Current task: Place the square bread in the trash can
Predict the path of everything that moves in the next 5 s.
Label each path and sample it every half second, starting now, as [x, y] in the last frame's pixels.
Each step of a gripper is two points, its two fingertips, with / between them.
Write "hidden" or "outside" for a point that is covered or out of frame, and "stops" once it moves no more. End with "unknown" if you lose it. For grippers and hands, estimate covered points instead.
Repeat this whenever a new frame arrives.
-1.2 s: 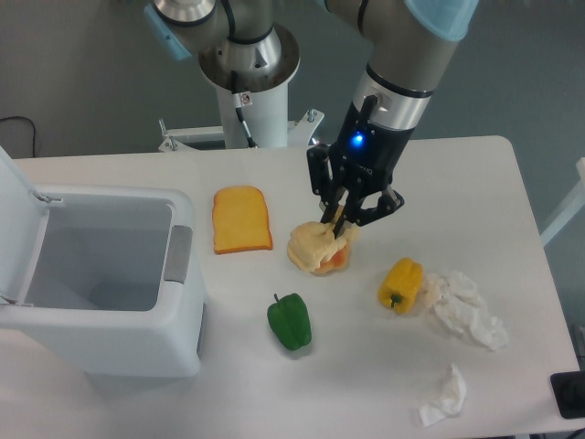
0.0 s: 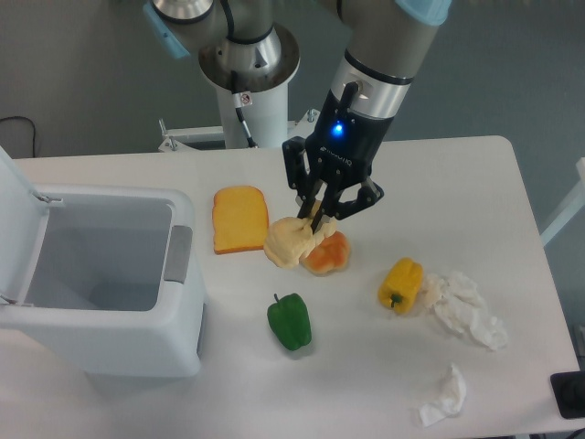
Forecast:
pale beige bread piece: [294, 241] [262, 237] [230, 233] [192, 233] [137, 239] [101, 237] [97, 232] [94, 228] [105, 241] [152, 301] [151, 301]
gripper: [316, 233]/[302, 222] [300, 227]/[284, 217] [277, 220]/[260, 210] [212, 225]/[195, 213] [157, 231]/[139, 218] [126, 232]/[104, 215] [129, 238]/[88, 205] [134, 241]/[87, 204] [134, 242]/[87, 204] [134, 242]/[87, 204] [160, 252]/[103, 204]

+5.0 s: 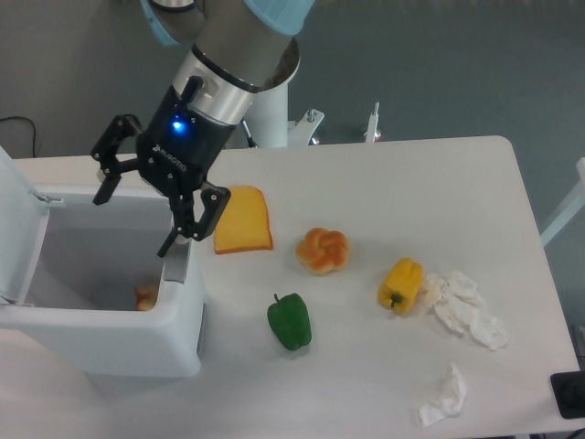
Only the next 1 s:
gripper: [160, 252]/[103, 204] [231, 247]/[173, 212] [286, 237]/[233, 211]

